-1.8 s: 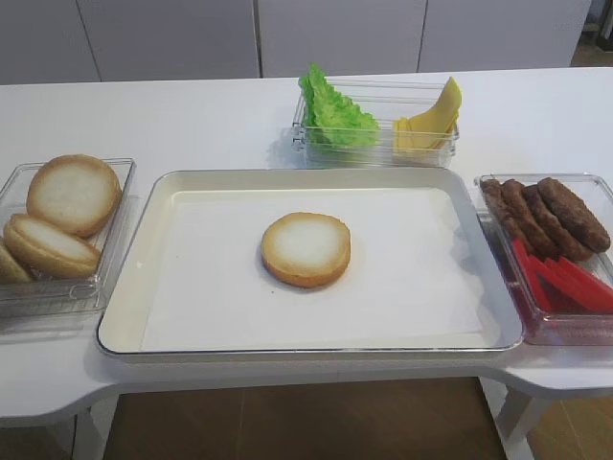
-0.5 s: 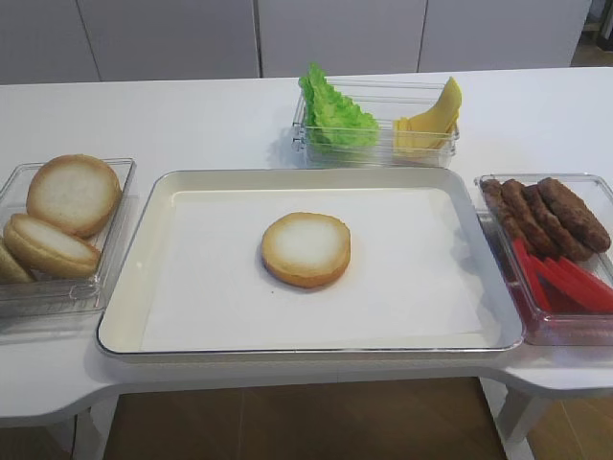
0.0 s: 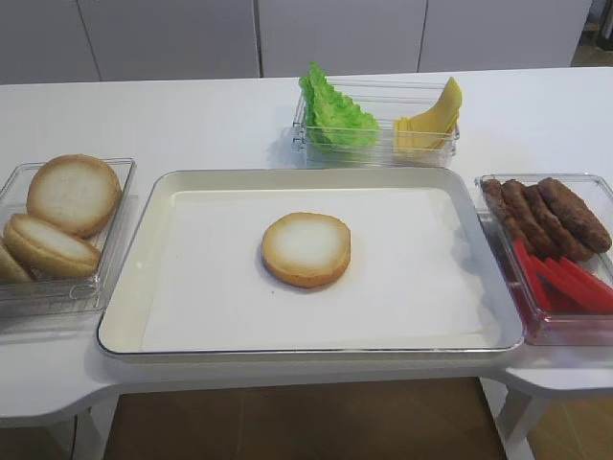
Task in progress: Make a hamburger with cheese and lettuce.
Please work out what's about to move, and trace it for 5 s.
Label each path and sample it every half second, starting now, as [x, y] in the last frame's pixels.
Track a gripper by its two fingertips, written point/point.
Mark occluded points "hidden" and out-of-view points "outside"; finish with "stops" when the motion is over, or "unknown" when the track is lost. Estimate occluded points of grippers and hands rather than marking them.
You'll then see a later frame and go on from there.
robot's right gripper: outside outside outside [506, 33]/[542, 44] [368, 34]/[398, 40] [332, 55]/[359, 59] [302, 65]/[329, 65] [304, 78]/[330, 78] [308, 80]/[329, 80] [312, 83]/[324, 83] [312, 75]/[324, 75]

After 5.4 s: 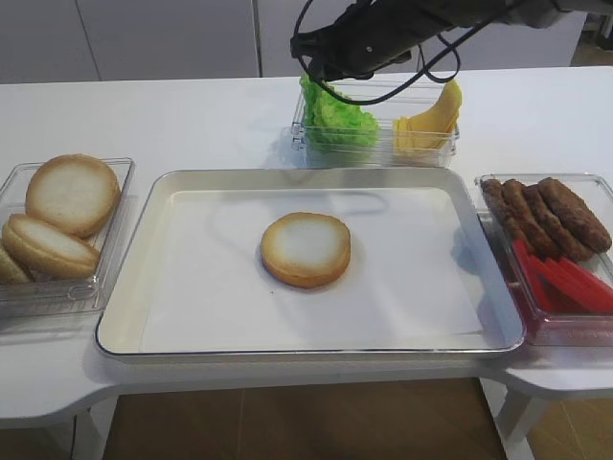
green lettuce leaf: [322, 106] [322, 106] [323, 93] [329, 62] [365, 48] [407, 43] [399, 107] [391, 169] [379, 188] [351, 206] [331, 226]
robot's right gripper: [312, 73]/[324, 73] [315, 74]/[318, 74] [315, 47]/[318, 47] [319, 13]/[322, 13] outside outside [409, 90]/[412, 90] [383, 118]/[387, 118] [372, 141]/[375, 141] [332, 164]/[335, 164] [294, 187]/[296, 187]

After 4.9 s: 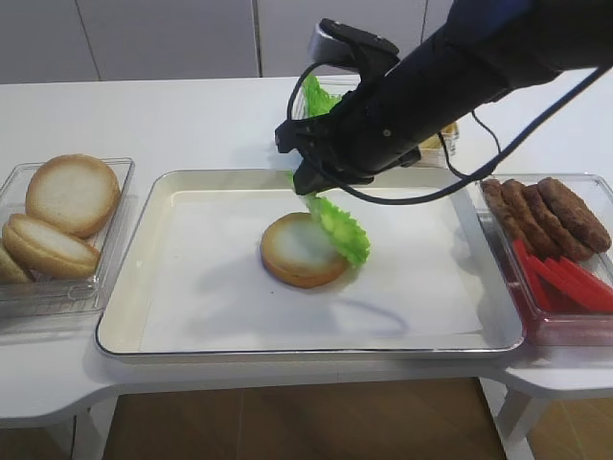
green lettuce leaf: [334, 224] [322, 231] [313, 236] [305, 241] stops
robot's right gripper: [300, 184]/[303, 184] [283, 195]/[286, 196] [281, 199]/[284, 200] [267, 203]/[293, 208] [278, 177]/[307, 181] [385, 171]/[416, 163] [538, 108]/[574, 108] outside outside outside outside

